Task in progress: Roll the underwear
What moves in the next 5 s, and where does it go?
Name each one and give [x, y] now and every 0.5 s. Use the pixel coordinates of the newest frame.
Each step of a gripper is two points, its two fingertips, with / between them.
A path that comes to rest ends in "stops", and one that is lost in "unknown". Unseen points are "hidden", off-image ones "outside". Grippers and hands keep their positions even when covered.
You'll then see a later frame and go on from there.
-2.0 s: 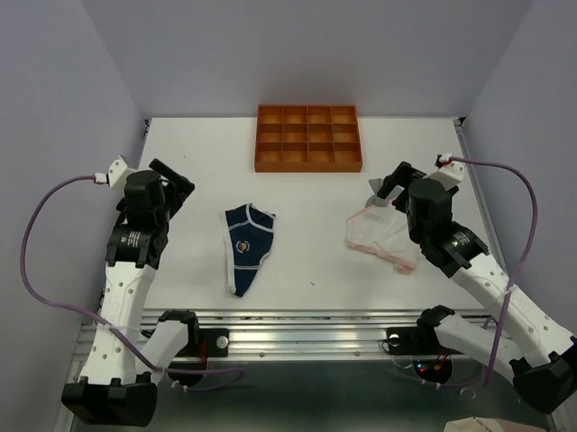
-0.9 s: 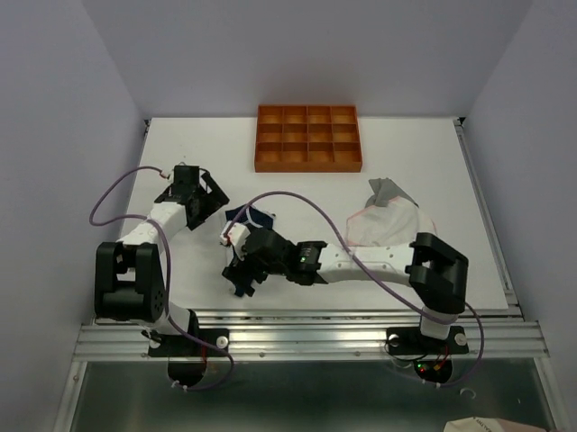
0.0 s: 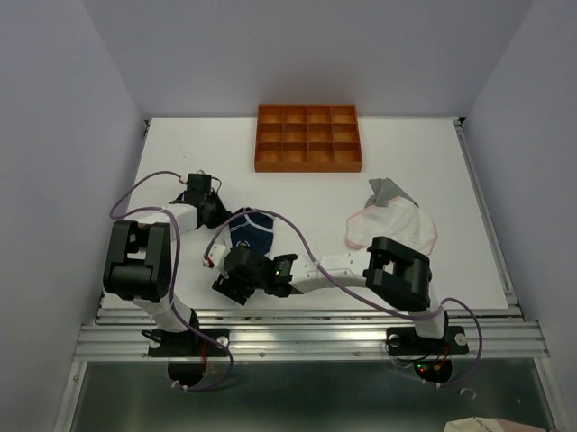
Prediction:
navy underwear with white trim: [247, 245] [241, 234] [247, 213] [268, 185] [272, 218] [275, 239] [275, 239] [275, 239] [275, 239] [274, 237] [273, 234]
robot's left gripper: [229, 219]/[229, 219] [222, 212]/[222, 212] [209, 185]/[209, 185] [244, 108]/[244, 108] [223, 207]/[244, 192] [216, 207]/[237, 190] [248, 277]/[271, 265] [252, 289]/[266, 280] [258, 283]/[260, 281] [263, 279]/[263, 279] [265, 275]/[265, 275]
robot's right gripper: [230, 290]/[238, 272] [245, 277]/[245, 277] [267, 214]/[267, 214] [310, 141]/[310, 141] [261, 265]/[264, 255] [257, 269]/[271, 243] [308, 256]/[332, 247] [309, 260]/[327, 257] [306, 261]/[321, 258] [307, 256]/[315, 256] [305, 244]/[314, 246]

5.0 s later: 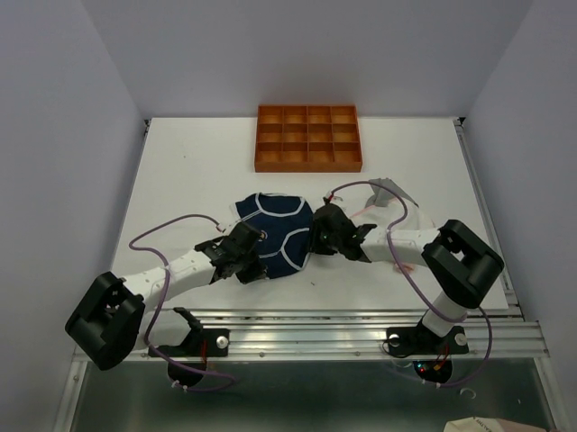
navy underwear with white trim: [273, 234] [277, 229] [281, 223] [282, 218] stops
robot's left gripper: [265, 275]/[265, 275] [266, 273]/[266, 273] [265, 245]/[265, 245] [254, 227]/[254, 227] [251, 215]/[251, 215] [250, 216]/[250, 216] [247, 220]/[250, 219] [234, 215]/[249, 203] [228, 231]/[244, 218] stops
robot's right gripper: [306, 244]/[314, 245] [319, 247]/[319, 247] [321, 238]/[321, 238] [310, 209]/[310, 209] [307, 199]/[307, 199] [303, 201]/[303, 201] [295, 198]/[300, 198] [285, 207]/[292, 204] [270, 213]/[274, 211] [265, 205]/[270, 203] [262, 192]/[268, 190]

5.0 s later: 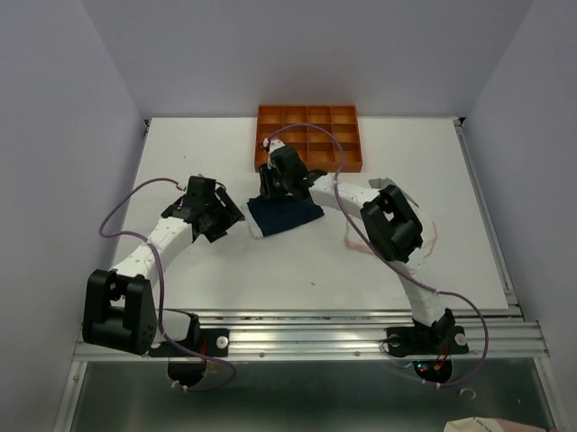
navy underwear with white trim: [282, 214] [282, 214] [285, 215] [286, 230] [286, 237] [286, 237] [286, 237] [286, 237] [285, 237] [283, 238] [282, 241]
robot's left gripper: [227, 231]/[243, 218] [248, 214]/[256, 209] [268, 224]/[273, 221] [264, 240]/[272, 236] [255, 239]/[267, 234] [251, 249]/[261, 242] [256, 250]/[262, 246] [255, 249]/[261, 246] [253, 247]/[258, 244] stops
robot's right gripper: [262, 190]/[269, 188] [289, 187]/[293, 186] [316, 211]/[319, 211] [324, 232]/[325, 232] [307, 221]/[321, 216] [274, 208]/[277, 185] [271, 216]/[273, 195] [268, 218]/[273, 202] [269, 215]/[270, 212] [266, 221]/[266, 221] [268, 216]/[268, 216]

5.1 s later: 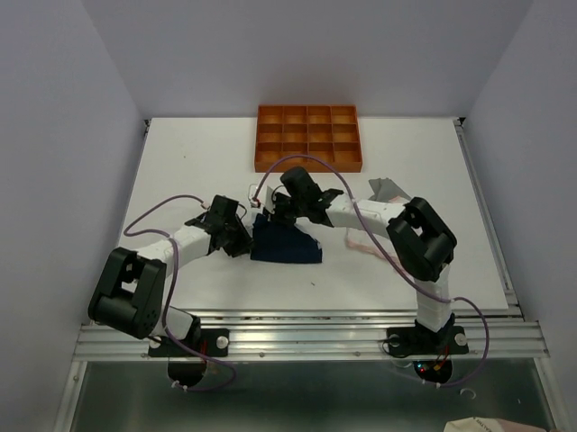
navy underwear with white trim: [282, 242] [281, 248] [280, 253] [279, 256] [279, 257] stops
robot's left gripper: [249, 249]/[254, 246] [248, 251]/[253, 248] [247, 254]/[251, 250] [246, 257]/[249, 254] [246, 256]/[248, 254] [243, 260]/[245, 258] [242, 259]/[245, 256] [242, 257]/[245, 254] [242, 256]/[245, 253] [238, 251]/[242, 246] [242, 236]/[246, 233]
robot's right gripper: [269, 218]/[269, 218] [263, 229]/[263, 229] [262, 234]/[262, 234] [259, 245]/[259, 245] [261, 256]/[261, 256] [260, 256]/[260, 256] [261, 255]/[261, 255] [258, 252]/[258, 252] [255, 262]/[255, 262] [254, 271]/[257, 257] [257, 239]/[258, 236]

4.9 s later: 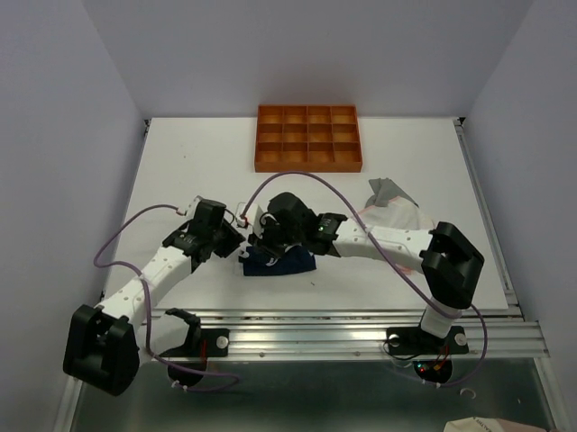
navy underwear with white trim: [277, 260] [277, 260] [277, 261] [277, 262] [275, 264] [274, 268] [271, 265] [267, 261] [262, 252] [257, 243] [255, 240]
robot's left gripper: [239, 243]/[244, 238] [251, 238]/[252, 237] [251, 255]/[252, 255] [250, 261]/[252, 260] [249, 262]/[250, 261] [248, 262]/[250, 262] [247, 264]/[248, 264] [246, 267]/[247, 266] [247, 268]/[248, 266] [254, 263]/[255, 262] [256, 261]/[263, 253]
robot's right gripper: [254, 251]/[255, 245] [266, 195]/[269, 194] [276, 211]/[280, 210] [265, 229]/[269, 228] [276, 250]/[278, 250] [285, 257]/[285, 257] [285, 254]/[285, 254] [268, 245]/[268, 245] [257, 232]/[257, 232] [245, 228]/[245, 226] [241, 231]/[241, 225]

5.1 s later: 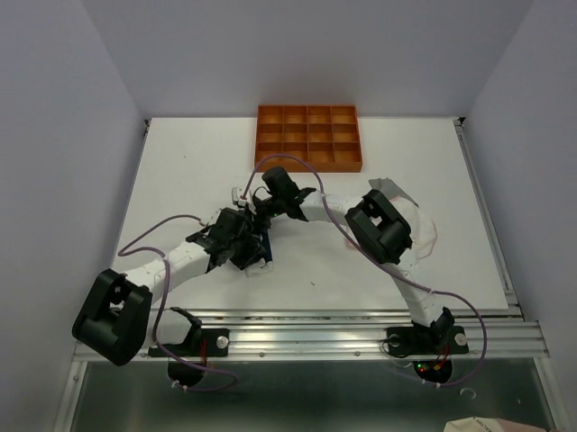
robot's left gripper: [256, 259]/[264, 250] [242, 242]/[261, 223] [233, 228]/[254, 209] [244, 218]/[249, 214] [250, 224]/[250, 224] [250, 233]/[250, 233] [252, 233]/[252, 233] [253, 233]/[253, 233] [254, 233]/[254, 233] [257, 240]/[257, 240] [261, 243]/[261, 243]
robot's right gripper: [242, 234]/[240, 223] [239, 211]/[238, 182] [277, 208]/[276, 177] [280, 261]/[268, 233] [272, 280]/[258, 257] [264, 277]/[252, 257] [264, 278]/[254, 263] [263, 275]/[256, 266] [259, 270]/[259, 270] [260, 276]/[260, 276] [260, 264]/[260, 264]

